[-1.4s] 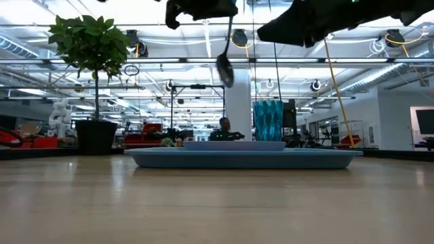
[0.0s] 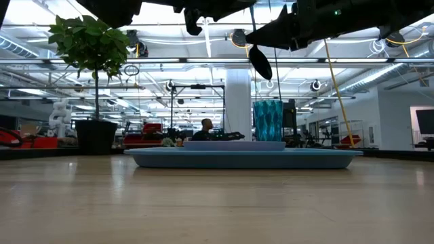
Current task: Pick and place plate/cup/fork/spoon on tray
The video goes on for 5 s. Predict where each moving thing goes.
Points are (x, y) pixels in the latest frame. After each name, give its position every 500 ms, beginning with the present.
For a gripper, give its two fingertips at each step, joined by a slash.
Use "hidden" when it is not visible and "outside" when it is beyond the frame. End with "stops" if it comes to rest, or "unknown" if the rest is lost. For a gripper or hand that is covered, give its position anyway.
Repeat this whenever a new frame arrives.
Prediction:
spoon with teal handle: (257, 39) (273, 43) (288, 46) (300, 46) (293, 51) (291, 56) (289, 58) (278, 63) (267, 68) (263, 70) (263, 69)
robot's left gripper: outside outside outside (249, 1)/outside outside (258, 14)/(261, 9) (257, 7)/(257, 7) (243, 18)/(243, 18) (239, 32)/(239, 32) stops
robot's right gripper: (250, 42)/(251, 43) (264, 38)/(264, 38) (291, 46)/(291, 47) (298, 52)/(298, 52) (292, 56)/(291, 57) (287, 60)/(287, 60) (285, 59)/(285, 59) (264, 67)/(261, 70) (268, 60)/(270, 55) (270, 67)/(271, 63) (268, 70)/(270, 66)

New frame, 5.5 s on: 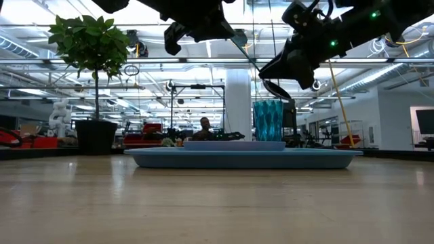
spoon with teal handle: (259, 68) (258, 69) (258, 71) (261, 76) (263, 79) (272, 83) (280, 91) (279, 92) (277, 92) (276, 92) (274, 91)
robot's left gripper: (234, 34)/(234, 33) (231, 34)/(232, 34) (231, 35)/(232, 34) (219, 14)/(230, 5) outside outside (274, 32)/(285, 18) (258, 64)/(269, 55) (250, 81)/(258, 76) (250, 82)/(254, 80) (245, 85)/(252, 82)
robot's right gripper: (264, 75)/(265, 71) (255, 74)/(256, 72) (255, 74)/(255, 74) (256, 83)/(256, 83) (267, 88)/(266, 88) (278, 94)/(278, 94) (289, 102)/(289, 102) (291, 104)/(290, 104) (288, 102)/(288, 102) (285, 103)/(285, 103) (283, 101)/(283, 101)

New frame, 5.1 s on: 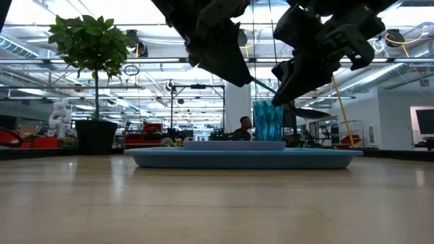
spoon with teal handle: (273, 91) (271, 91) (271, 91) (280, 81) (289, 72) (292, 68) (288, 74) (275, 93) (264, 94) (260, 94) (257, 92)
robot's left gripper: (244, 86)/(250, 84) (246, 86)/(248, 85) (246, 85)/(248, 85) (247, 84)/(249, 84) (264, 66)/(266, 65) (267, 62)/(270, 60) (264, 64)/(273, 57) (261, 60)/(269, 54) (264, 86)/(274, 82) (267, 103)/(274, 101) (267, 105)/(270, 105)
robot's right gripper: (282, 100)/(282, 100) (281, 100)/(281, 100) (283, 99)/(280, 100) (296, 94)/(288, 96) (307, 88)/(298, 90) (307, 78)/(306, 79) (307, 81)/(307, 81) (293, 102)/(292, 102) (282, 102)/(282, 102) stops

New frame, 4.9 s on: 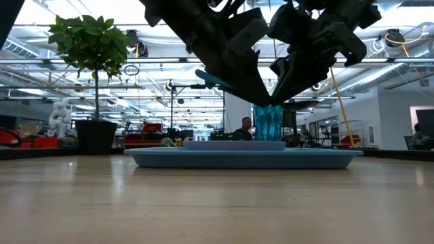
spoon with teal handle: (257, 92) (258, 92) (255, 103) (244, 125) (245, 146) (246, 151) stops
robot's left gripper: (266, 106)/(270, 105) (269, 104)/(269, 104) (270, 108)/(271, 108) (253, 137)/(253, 138) (259, 157)/(260, 157) (261, 158)/(261, 158) (263, 160)/(263, 160) (264, 158)/(266, 160) (266, 137)/(269, 138) (253, 38)/(253, 38) (241, 39)/(241, 39)
robot's right gripper: (280, 101)/(279, 101) (280, 101)/(279, 101) (299, 78)/(292, 80) (303, 50)/(295, 54) (297, 43)/(290, 47) (296, 43)/(290, 47) (292, 38)/(286, 42) (293, 39)/(286, 42) (293, 39)/(286, 42) (309, 25)/(308, 26) (329, 38)/(329, 38)

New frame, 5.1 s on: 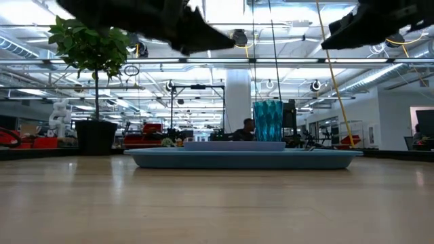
robot's left gripper: (237, 43)/(237, 43) (202, 55)/(203, 55) (192, 51)/(192, 51) (193, 47)/(193, 46) (193, 38)/(193, 37) (194, 28)/(194, 28) (194, 28)/(194, 27) (194, 28)/(194, 28) (192, 36)/(192, 36) (161, 68)/(161, 68) (130, 58)/(130, 58)
robot's right gripper: (326, 41)/(326, 41) (328, 61)/(328, 61) (340, 65)/(340, 65) (338, 73)/(338, 73) (342, 46)/(342, 46) (345, 46)/(345, 46) (343, 44)/(343, 44) (346, 62)/(346, 62) (350, 62)/(350, 62) stops

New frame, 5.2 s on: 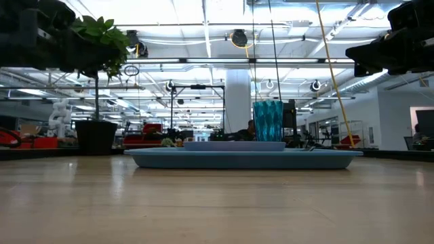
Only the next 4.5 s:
robot's left gripper: (121, 53)/(121, 53) (96, 39)/(95, 39) (103, 58)/(102, 57) stops

